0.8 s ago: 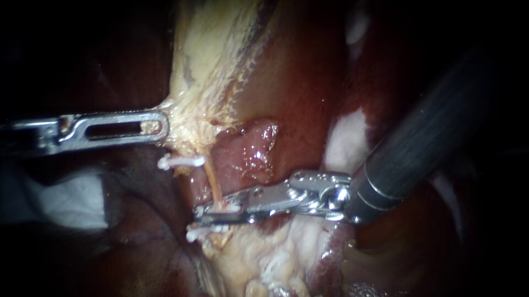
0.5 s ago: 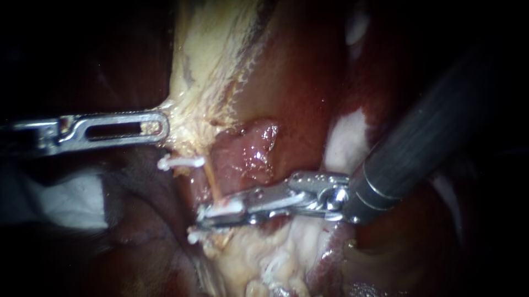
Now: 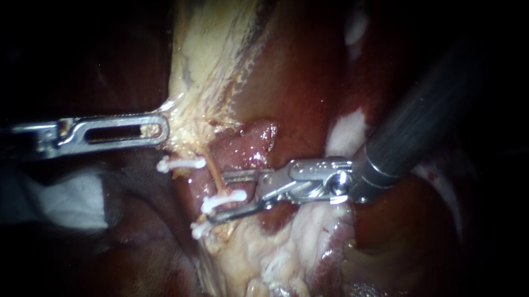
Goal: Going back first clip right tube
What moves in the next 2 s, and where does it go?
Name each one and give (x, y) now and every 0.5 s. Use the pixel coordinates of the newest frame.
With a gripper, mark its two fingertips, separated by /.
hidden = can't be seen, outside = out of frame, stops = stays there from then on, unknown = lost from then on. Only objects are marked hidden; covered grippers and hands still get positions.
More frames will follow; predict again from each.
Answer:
white surgical clip: (224, 199) (226, 199) (228, 199) (235, 199) (248, 200)
white surgical clip: (180, 163) (186, 163) (191, 163) (205, 164) (232, 166)
white surgical clip: (211, 225) (213, 224) (216, 223) (221, 222) (230, 222)
pale yellow gallbladder: (213, 71) (215, 71) (216, 70) (223, 70) (239, 71)
left gripper: (169, 129)/(165, 133) (172, 129)/(169, 133) (176, 130)/(173, 134) (192, 131)/(188, 135) (225, 132)/(222, 137)
right gripper: (217, 178)/(207, 219) (258, 167)/(253, 212) (299, 157)/(298, 205) (324, 150)/(327, 201) (326, 149)/(329, 203)

